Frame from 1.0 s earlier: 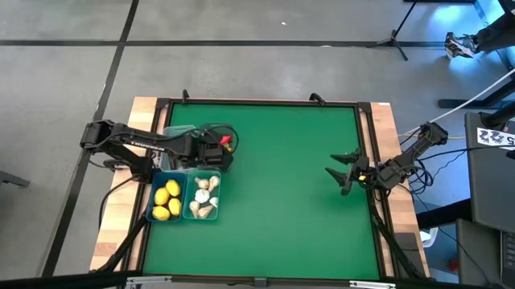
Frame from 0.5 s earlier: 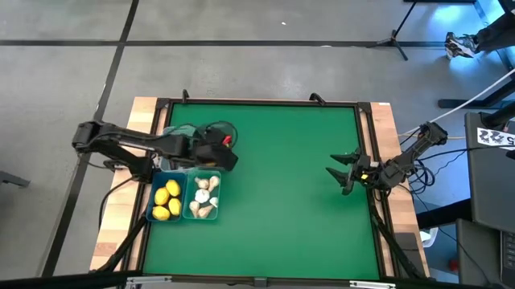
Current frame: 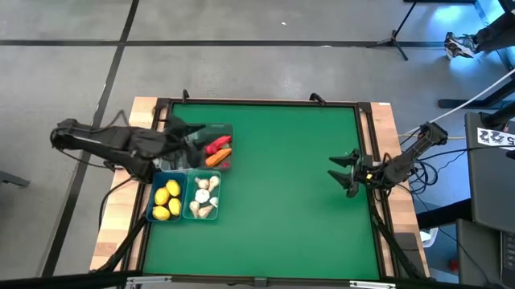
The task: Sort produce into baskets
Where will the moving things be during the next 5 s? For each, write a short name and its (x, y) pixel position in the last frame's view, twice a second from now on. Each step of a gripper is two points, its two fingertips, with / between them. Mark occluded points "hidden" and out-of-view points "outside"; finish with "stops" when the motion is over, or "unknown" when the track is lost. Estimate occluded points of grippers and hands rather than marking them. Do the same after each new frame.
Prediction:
robot's left gripper: (209, 127)/(215, 137) (194, 132)/(199, 142) (187, 131)/(192, 140) (188, 139)/(190, 149) (189, 172)/(182, 186) (195, 173)/(189, 186) (199, 173)/(195, 185) (198, 182)/(192, 195) (192, 196)/(182, 208) (196, 190)/(188, 203) (196, 190)/(188, 202)
robot's right gripper: (329, 171)/(331, 159) (338, 170)/(337, 156) (343, 163)/(342, 150) (342, 165)/(342, 151) (338, 170)/(338, 156) (335, 174)/(335, 160) (332, 184)/(330, 169) (334, 195)/(330, 178) stops

